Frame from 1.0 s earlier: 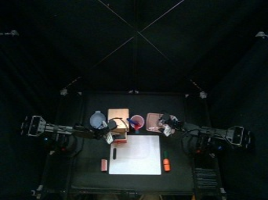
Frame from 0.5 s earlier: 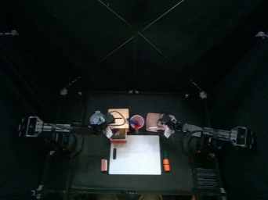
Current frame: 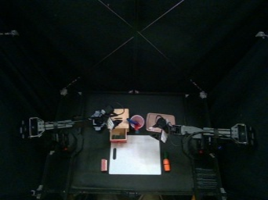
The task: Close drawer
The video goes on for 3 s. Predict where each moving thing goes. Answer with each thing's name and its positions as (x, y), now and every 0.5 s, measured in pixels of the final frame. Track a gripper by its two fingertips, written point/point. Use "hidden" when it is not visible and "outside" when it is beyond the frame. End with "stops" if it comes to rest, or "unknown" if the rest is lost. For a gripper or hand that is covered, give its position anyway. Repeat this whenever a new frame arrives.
left gripper: (121, 122)/(119, 120) (120, 116)/(118, 114) (119, 113)/(118, 112) stops
right gripper: (150, 136)/(153, 127) (143, 138)/(145, 127) (132, 141)/(134, 132) (123, 145)/(124, 139) (118, 148)/(119, 145) (117, 145)/(117, 143) (116, 142)/(116, 139)

